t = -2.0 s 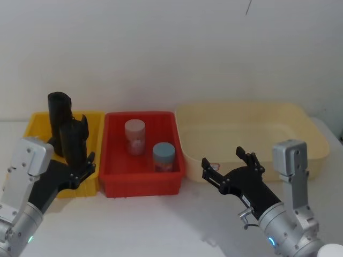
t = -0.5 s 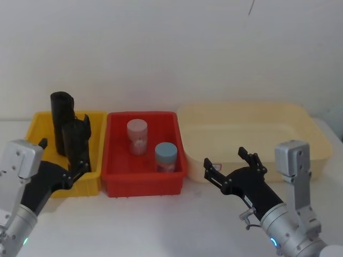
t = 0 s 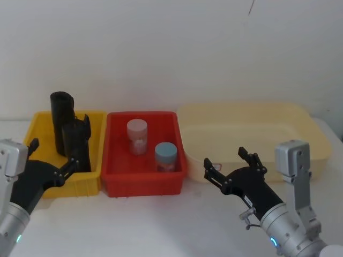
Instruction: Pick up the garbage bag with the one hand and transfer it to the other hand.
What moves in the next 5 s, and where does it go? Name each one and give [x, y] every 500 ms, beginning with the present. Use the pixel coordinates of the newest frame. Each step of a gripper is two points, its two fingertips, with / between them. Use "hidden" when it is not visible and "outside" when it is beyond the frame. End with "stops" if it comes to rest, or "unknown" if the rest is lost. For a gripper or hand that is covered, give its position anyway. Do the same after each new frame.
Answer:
black garbage bag roll: [76, 147] [76, 147] [76, 147] [76, 147] [76, 145] [81, 133] [99, 111] [123, 108] [150, 110] [168, 111] [175, 112]
left gripper: [35, 142]/[75, 160] [41, 137]/[79, 155] [47, 132]/[83, 148] [56, 129]/[87, 141] [62, 126]/[85, 136] [70, 109]/[91, 120] [88, 88]/[108, 101] [113, 84]/[130, 100] [141, 85]/[155, 102] [159, 86]/[173, 103] [166, 86]/[179, 104]

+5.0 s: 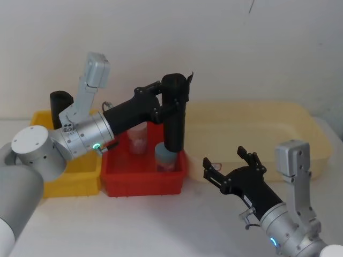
right gripper: [206, 161]/[241, 150] [192, 158]/[226, 144] [180, 156]/[213, 140] [170, 156]/[203, 140] [164, 152]/[197, 135] [158, 146]/[190, 128] [154, 140]/[185, 123] [153, 137]/[181, 122] [164, 134]/[177, 126] [165, 134]/[178, 126] [168, 132]/[181, 124]

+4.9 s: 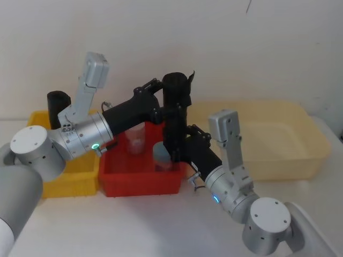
black garbage bag roll: [176, 111] [186, 104] [217, 90] [241, 115] [250, 125] stops
left gripper: [166, 83]/[183, 105] [168, 81]/[187, 103] [168, 81]/[188, 102] [169, 81]/[189, 102] [167, 80]/[187, 100] [146, 73]/[170, 93] [104, 63]/[134, 84] [61, 54]/[98, 74] [38, 51]/[68, 71] [14, 49]/[38, 68] [0, 47]/[19, 66]
right gripper: [166, 133]/[179, 125] [177, 127]/[191, 119] [207, 110]/[225, 105] [234, 97]/[257, 99] [245, 90]/[278, 85] [235, 92]/[269, 86] [216, 100]/[249, 90] [197, 109]/[230, 95] [184, 125]/[215, 108] [171, 142]/[200, 121] [160, 155]/[187, 131]

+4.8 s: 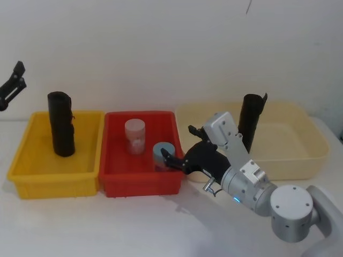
small jar with blue lid: [164, 158] [164, 158] [164, 158] [164, 158] [164, 158] [164, 158] [164, 158] [165, 152] [166, 143] [167, 134] [185, 108]
right gripper: [163, 152]/[191, 128] [154, 160]/[180, 135] [148, 163]/[173, 138] [146, 162]/[170, 137] [146, 160]/[170, 135] [148, 158]/[173, 136] [151, 159]/[175, 137] [154, 152]/[176, 133] [156, 140]/[178, 124] [159, 128]/[179, 115] [179, 100]/[199, 93]

